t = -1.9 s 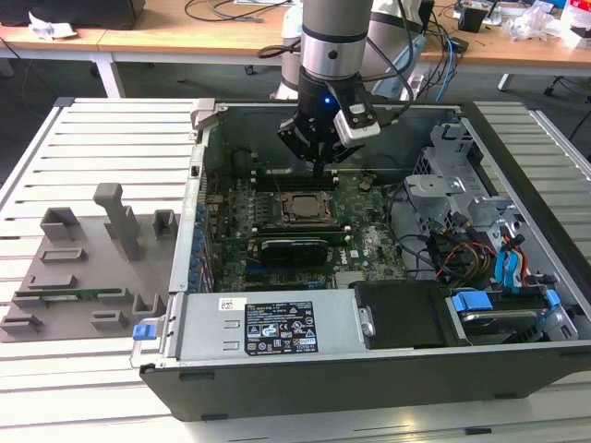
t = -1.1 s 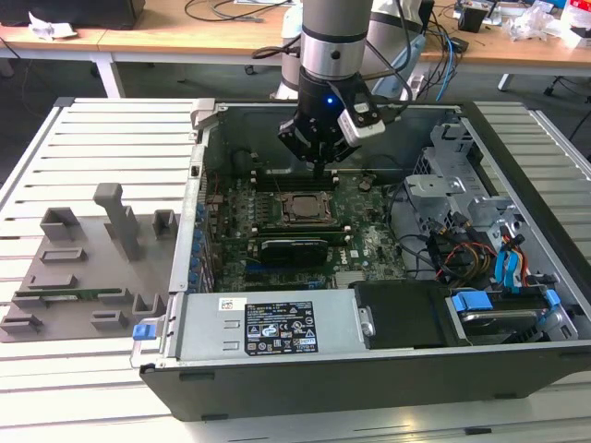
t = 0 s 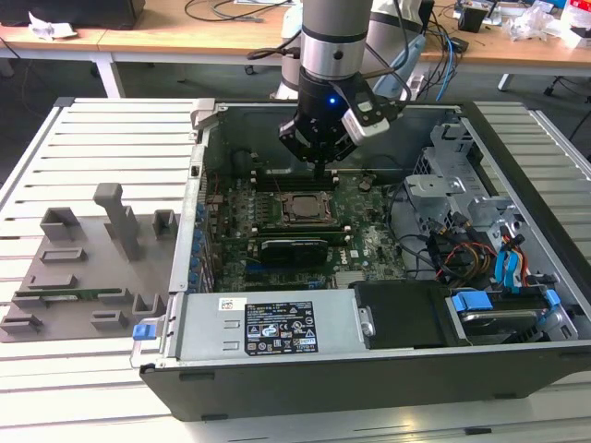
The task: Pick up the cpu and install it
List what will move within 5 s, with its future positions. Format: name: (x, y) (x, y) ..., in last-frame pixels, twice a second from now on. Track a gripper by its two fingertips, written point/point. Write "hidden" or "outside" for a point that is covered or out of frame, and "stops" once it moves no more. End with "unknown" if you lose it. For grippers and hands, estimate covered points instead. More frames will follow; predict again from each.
gripper: (317, 189)/(317, 189) (317, 189)/(317, 189) (317, 188)/(317, 189) (317, 188)/(317, 188) (318, 182)/(318, 182) (318, 179)/(318, 179) (318, 179)/(318, 179) (317, 179)/(316, 179) (314, 179)/(313, 179) (310, 179)/(309, 179) (305, 179)/(304, 180)

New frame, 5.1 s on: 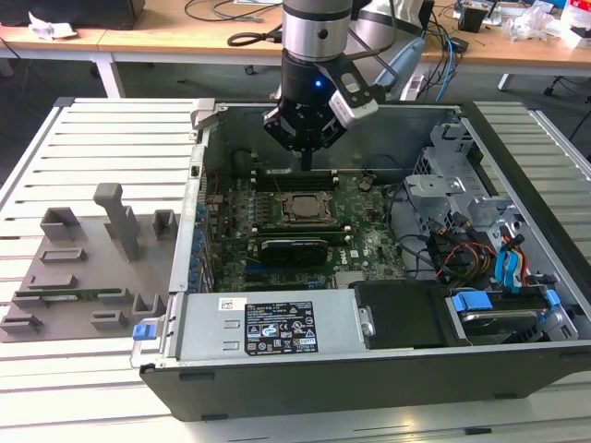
gripper: (304, 179)/(304, 180) (300, 179)/(299, 179) (292, 177)/(292, 177) (286, 174)/(286, 174) (274, 173)/(274, 173) (263, 174)/(262, 174) (261, 176)/(260, 176) (264, 177)/(263, 177) (266, 177)/(265, 177) stops

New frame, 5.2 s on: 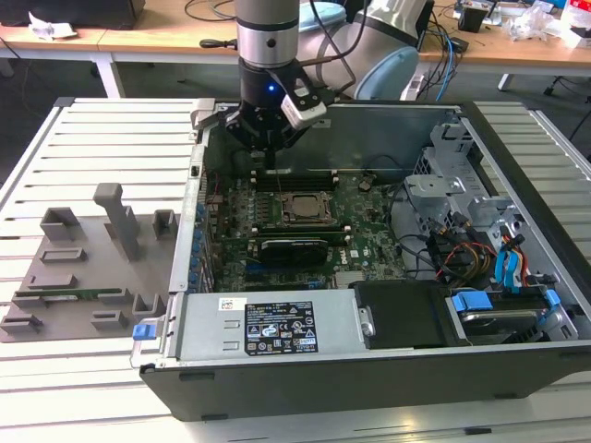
metal CPU socket lever: (279, 181) (280, 181) (281, 181) (282, 181) (287, 182) (293, 183) (300, 185) stops
gripper: (270, 177)/(270, 177) (272, 177)/(272, 177) (275, 177)/(274, 177) (279, 177)/(278, 177) (282, 177)/(282, 177) (284, 178)/(284, 178) (284, 180)/(284, 180) (284, 184)/(283, 184) (286, 188)/(286, 188) (293, 190)/(293, 190) (299, 192)/(299, 192)

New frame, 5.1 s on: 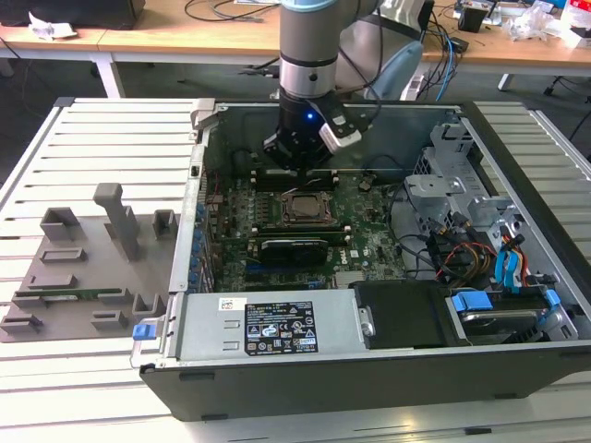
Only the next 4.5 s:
gripper: (300, 192)/(300, 192) (305, 194)/(304, 194) (309, 197)/(309, 197) (311, 198)/(310, 198) (311, 198)/(311, 198) (312, 197)/(311, 197) (312, 197)/(312, 197) stops

